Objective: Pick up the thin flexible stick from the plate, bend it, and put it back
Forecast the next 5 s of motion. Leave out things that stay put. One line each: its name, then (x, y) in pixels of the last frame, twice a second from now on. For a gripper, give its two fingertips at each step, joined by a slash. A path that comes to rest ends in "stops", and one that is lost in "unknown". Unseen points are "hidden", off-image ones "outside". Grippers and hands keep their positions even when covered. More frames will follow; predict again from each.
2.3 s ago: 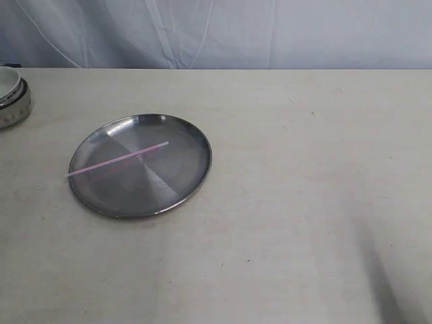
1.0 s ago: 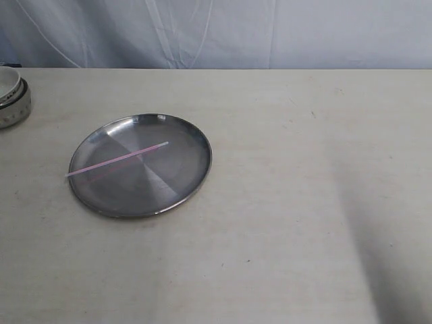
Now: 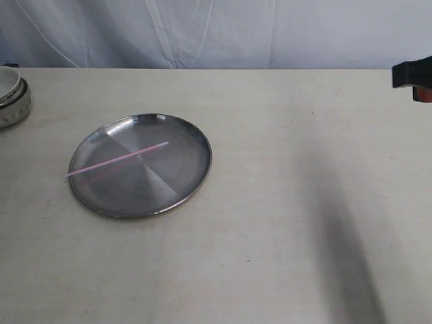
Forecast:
thin pink glow stick: (117, 159) (117, 159) (117, 159) (117, 159) (124, 162) (135, 159) (161, 135) (187, 112) (211, 94) (223, 100) (225, 102)
robot's left gripper: outside (55, 142)/(80, 164) (81, 145)/(99, 166) (86, 163)/(101, 183) (93, 175)/(99, 183) (109, 178)/(110, 179) (147, 143)/(148, 143) (161, 124)/(162, 124) (189, 138)/(191, 140) (207, 139)/(208, 140) (209, 142)/(210, 143)
robot's right gripper: (423, 92)/(423, 92) (399, 98)/(399, 98) (398, 98)/(398, 98) (397, 99)/(397, 99) (392, 104)/(392, 104) (389, 104)/(389, 104) (323, 62)/(352, 82) (284, 21)/(301, 53) (250, 40)/(275, 67) (250, 20)/(276, 49) (246, 25)/(258, 36)

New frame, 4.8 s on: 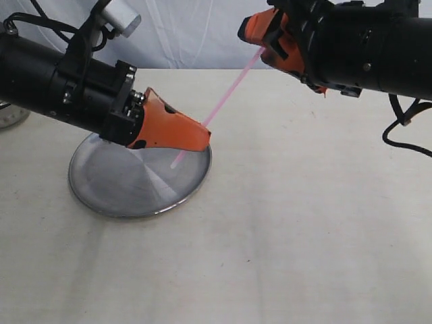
thin pink glow stick: (223, 100) (227, 104) (230, 103) (234, 103) (233, 100) (230, 94) (234, 95) (239, 98) (236, 97) (230, 101) (221, 110)
robot's left gripper: (209, 141)/(210, 142) (207, 145)/(208, 146) (206, 140)/(207, 141) (214, 123)/(215, 123) (221, 94)/(222, 93) (215, 75)/(217, 74) (229, 79)/(231, 78) (229, 78)/(232, 77) (225, 77)/(228, 76) (223, 77)/(226, 77) (227, 78)/(229, 78)
robot's right gripper: (241, 28)/(268, 55) (247, 35)/(248, 36) (249, 46)/(250, 47) (259, 47)/(260, 47) (245, 53)/(246, 53) (236, 61)/(237, 61) (235, 63)/(236, 63) (236, 62)/(237, 62) (240, 67)/(241, 67) (245, 79)/(246, 80) (232, 103)/(233, 104)

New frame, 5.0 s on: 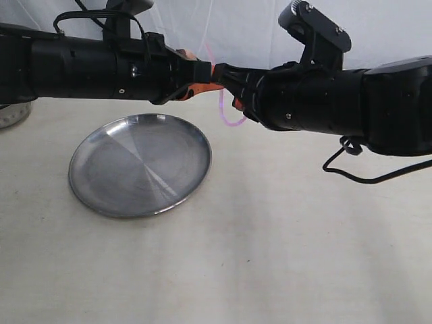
thin pink glow stick: (221, 110) (220, 112) (219, 114) (218, 119) (221, 124) (222, 125) (221, 126) (217, 124) (217, 121) (217, 123) (213, 117)
robot's left gripper: (227, 78)/(229, 78) (232, 79)/(234, 79) (234, 80)/(236, 80) (236, 90)/(238, 92) (242, 102)/(244, 104) (247, 106)/(249, 107) (243, 103)/(245, 105) (232, 97)/(235, 98) (224, 92)/(227, 93) (224, 95)/(226, 96) (218, 94)/(231, 101)
robot's right gripper: (232, 103)/(233, 104) (228, 106)/(229, 107) (231, 106)/(232, 107) (231, 112)/(232, 113) (231, 115)/(231, 116) (231, 116)/(232, 117) (230, 116)/(231, 117) (230, 116)/(230, 117) (234, 114)/(235, 115) stops

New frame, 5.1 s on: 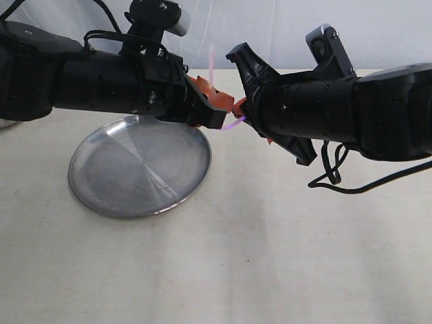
thin pink glow stick: (212, 116) (211, 113) (194, 126) (145, 136) (154, 163) stops
robot's left gripper: (214, 93)/(235, 103) (160, 76)/(184, 78) (101, 45)/(102, 45) (82, 56)/(82, 56) (53, 55)/(53, 55) outside outside stops
robot's right gripper: (234, 111)/(235, 112) (251, 104)/(252, 105) (219, 102)/(220, 103) (166, 109)/(167, 110) (149, 110)/(171, 122) (206, 54)/(206, 54) (292, 56)/(292, 56) (385, 20)/(385, 20) outside outside outside

